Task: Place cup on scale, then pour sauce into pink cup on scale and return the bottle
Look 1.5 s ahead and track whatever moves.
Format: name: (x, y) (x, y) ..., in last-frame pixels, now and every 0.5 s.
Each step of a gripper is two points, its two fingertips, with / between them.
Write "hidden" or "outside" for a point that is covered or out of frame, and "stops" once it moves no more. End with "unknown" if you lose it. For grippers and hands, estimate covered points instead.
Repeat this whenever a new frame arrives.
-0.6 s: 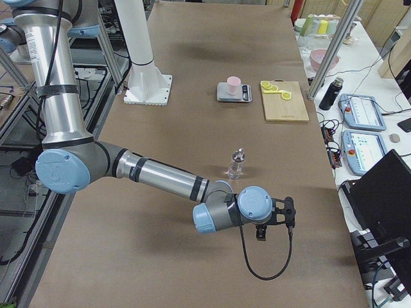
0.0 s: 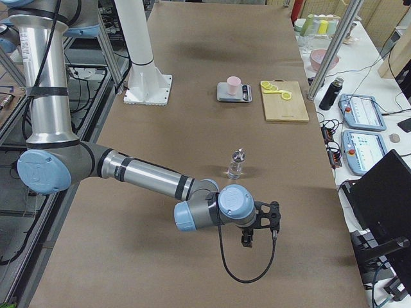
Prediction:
robot's right gripper: (252, 213)/(251, 238) (222, 205)/(219, 230) (208, 215)/(202, 241) (203, 217)/(198, 242)

